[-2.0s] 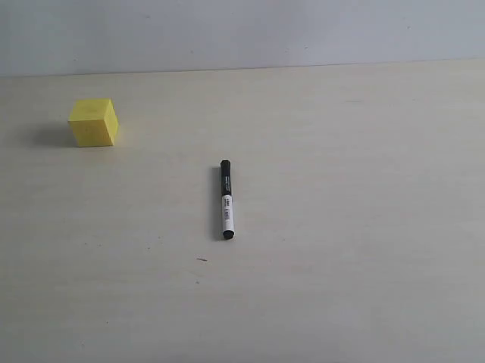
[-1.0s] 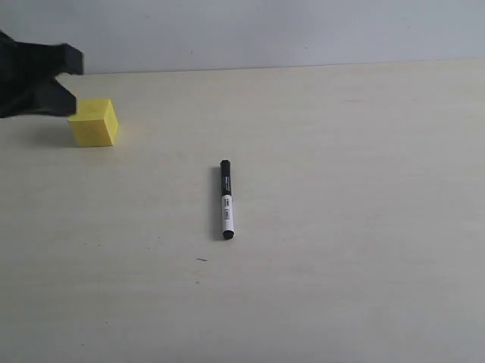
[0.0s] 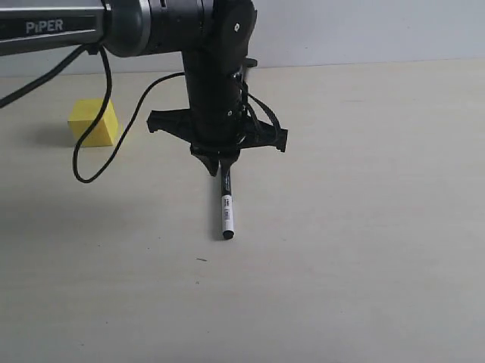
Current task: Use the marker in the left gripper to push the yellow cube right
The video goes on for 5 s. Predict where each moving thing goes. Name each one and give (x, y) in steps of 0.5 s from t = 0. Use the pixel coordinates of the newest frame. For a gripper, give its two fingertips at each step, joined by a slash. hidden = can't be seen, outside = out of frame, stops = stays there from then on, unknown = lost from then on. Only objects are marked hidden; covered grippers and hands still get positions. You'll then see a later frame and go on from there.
yellow cube: (94, 123) (94, 123) (94, 123) (94, 123) (94, 123) (94, 123) (94, 123) (94, 123) (94, 123) (132, 123) (143, 123)
black and white marker: (227, 200) (227, 200) (206, 181) (155, 135) (103, 89) (3, 30) (23, 99) (17, 111) (12, 122) (67, 126) (58, 134)
robot's left gripper: (216, 174)/(224, 175) (212, 194)/(245, 199) (210, 211)/(243, 216) (223, 213)/(237, 215) (79, 104)/(95, 113) outside (11, 98)/(12, 110) outside outside (59, 122)/(58, 134) (47, 133)/(46, 144)

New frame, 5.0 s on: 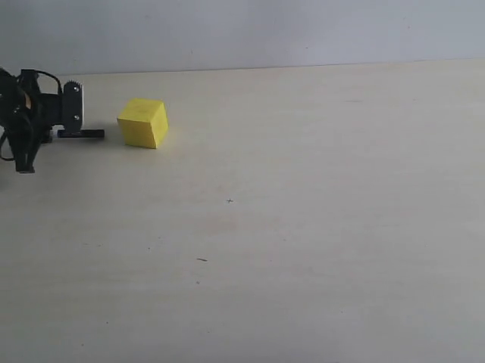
yellow cube: (143, 123) (185, 121) (197, 116) (206, 113) (220, 111) (230, 109) (230, 109) (244, 109) (271, 111) (301, 115) (311, 115)
black and white marker: (58, 134) (90, 119) (134, 115) (117, 119) (154, 106) (144, 104) (131, 101) (166, 103) (210, 109) (241, 115) (246, 117)
robot's left gripper: (47, 133)/(46, 144) (82, 119)/(82, 131) (127, 113)/(126, 124) (108, 119)/(108, 130) (156, 101)/(158, 112) (132, 109)/(133, 120) (108, 108)/(109, 119) (152, 101)/(153, 112) (173, 107)/(174, 117) (218, 116)/(218, 127) (202, 121)/(202, 132)

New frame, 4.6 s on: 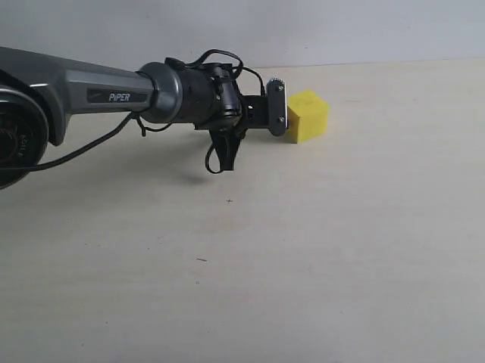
yellow cube: (307, 116) (312, 115) (316, 114) (320, 112) (321, 112) (329, 110) (335, 109) stops
black and white marker: (247, 116) (246, 118) (245, 119) (248, 115) (247, 107) (252, 112) (264, 117) (269, 118) (255, 110) (231, 108) (225, 101)
robot's left gripper: (233, 120)/(233, 132) (202, 122)/(202, 133) (237, 121)/(238, 132) (238, 118)/(240, 129) (233, 113)/(235, 124) (260, 112)/(262, 123) (253, 118)/(255, 128) (262, 122)/(265, 133) (245, 108)/(250, 118) (211, 118)/(219, 129) (213, 123)/(228, 126)

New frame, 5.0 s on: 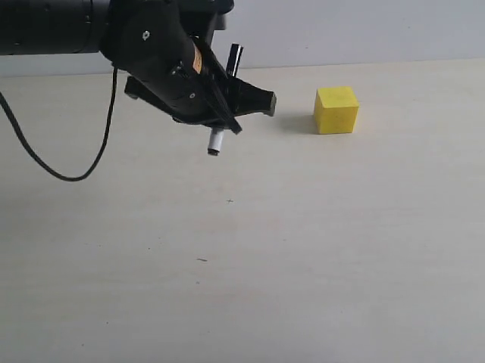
black and white marker: (225, 101) (221, 143) (216, 185) (218, 197) stops
robot's left gripper: (213, 123)/(228, 126) (229, 191)/(244, 187) (214, 212)/(228, 209) (216, 217)/(229, 215) (208, 218)/(238, 213) (214, 180)/(231, 183) (201, 134)/(201, 134) (110, 202)/(110, 202) (24, 133)/(24, 133) outside outside

